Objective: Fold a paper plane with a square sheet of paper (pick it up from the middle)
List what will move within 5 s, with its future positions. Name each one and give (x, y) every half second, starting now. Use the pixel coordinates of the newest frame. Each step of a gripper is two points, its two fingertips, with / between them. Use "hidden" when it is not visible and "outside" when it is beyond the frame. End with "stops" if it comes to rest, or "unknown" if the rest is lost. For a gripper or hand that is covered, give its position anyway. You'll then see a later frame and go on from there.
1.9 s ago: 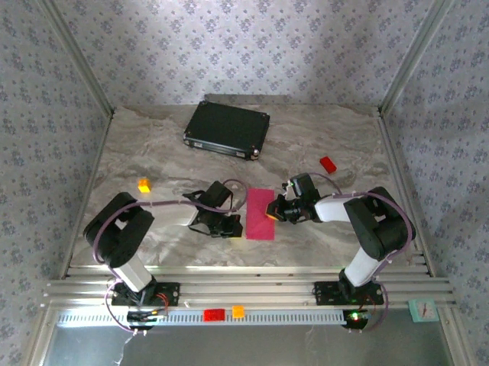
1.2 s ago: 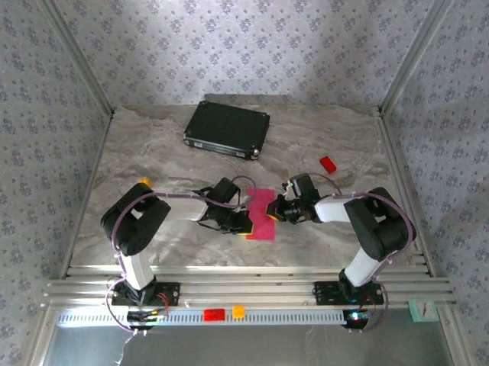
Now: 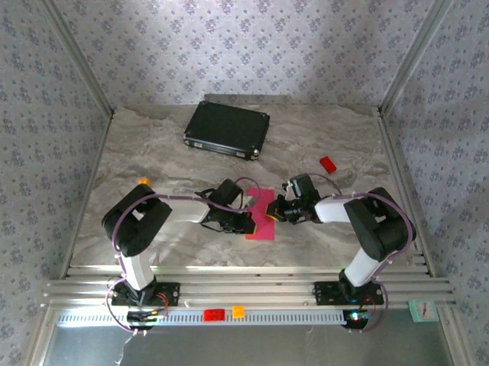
robot's left gripper: (254, 233)/(254, 233) (243, 242)/(243, 242) (233, 214)/(234, 213) (248, 194)/(250, 193) (252, 195)/(254, 195) (251, 198)/(253, 197) (251, 198)/(254, 197) (251, 198)/(254, 197) (251, 198)/(255, 196) (247, 188)/(257, 185) (239, 203)/(250, 201)
robot's right gripper: (268, 214)/(268, 215) (267, 214)/(268, 214) (270, 209)/(273, 210) (289, 216)/(297, 222) (276, 228)/(286, 235) (268, 230)/(277, 237) (266, 220)/(272, 226) (268, 216)/(270, 218) (269, 213)/(269, 213) (273, 211)/(273, 212) (263, 210)/(265, 213)

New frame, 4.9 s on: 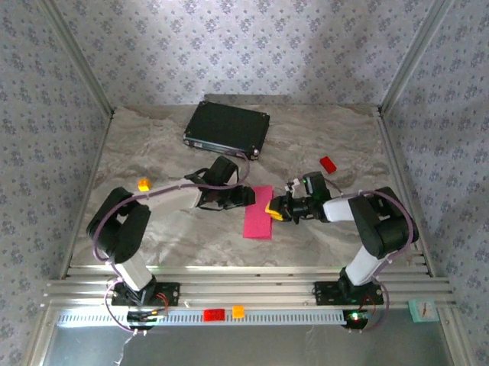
robot's left gripper: (242, 203)/(253, 200) (231, 195)/(242, 195) (228, 200)/(238, 200) (225, 197)/(236, 197) (230, 200)/(241, 203) (248, 217)/(259, 229) (258, 222)/(266, 239) (260, 215)/(268, 230) (262, 219)/(265, 226) (261, 219)/(261, 219) (258, 215)/(258, 216)
robot's right gripper: (266, 210)/(268, 213) (264, 212)/(266, 215) (267, 209)/(268, 210) (267, 205)/(267, 205) (265, 202)/(267, 203) (265, 202)/(266, 203) (264, 202)/(266, 204) (264, 203)/(266, 205) (264, 203)/(266, 206) (272, 203)/(277, 209) (281, 206)/(285, 210)

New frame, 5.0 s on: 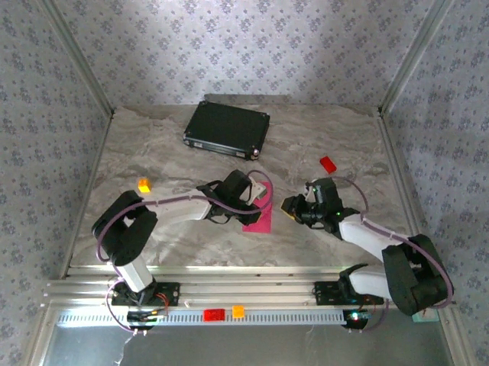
robot's right gripper: (281, 207)/(285, 210) (264, 225)/(264, 225) (260, 219)/(261, 220) (260, 219)/(261, 219) (260, 219)/(261, 219) (260, 219)/(261, 219) (260, 219)/(261, 219) (260, 219)/(261, 219) (260, 219)/(261, 220) (263, 222)/(264, 223) (266, 227)/(266, 227)

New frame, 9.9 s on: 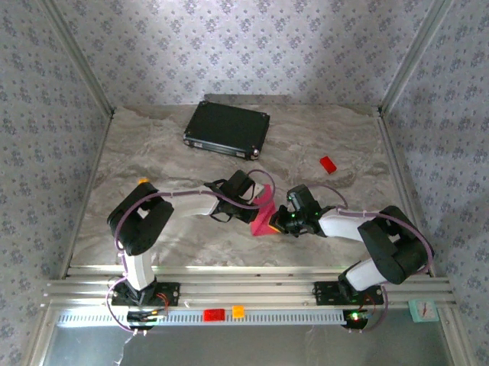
robot's right gripper: (270, 224)/(271, 225) (270, 224)/(271, 225) (271, 223)/(272, 224) (268, 211)/(268, 211) (262, 212)/(262, 213) (265, 216)/(265, 216) (272, 211)/(272, 211) (271, 202)/(271, 203) (275, 206)/(275, 206) (268, 207)/(269, 207) (268, 215)/(269, 215)

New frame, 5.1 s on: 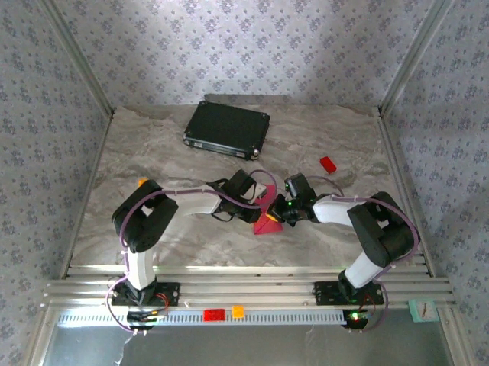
robot's left gripper: (256, 215)/(258, 216) (247, 205)/(253, 207) (261, 219)/(261, 219) (263, 223)/(264, 223) (261, 228)/(262, 227) (258, 230)/(260, 230) (249, 238)/(250, 238) (261, 222)/(262, 222) (258, 229)/(259, 229) (256, 227)/(257, 227) (264, 228)/(265, 228)

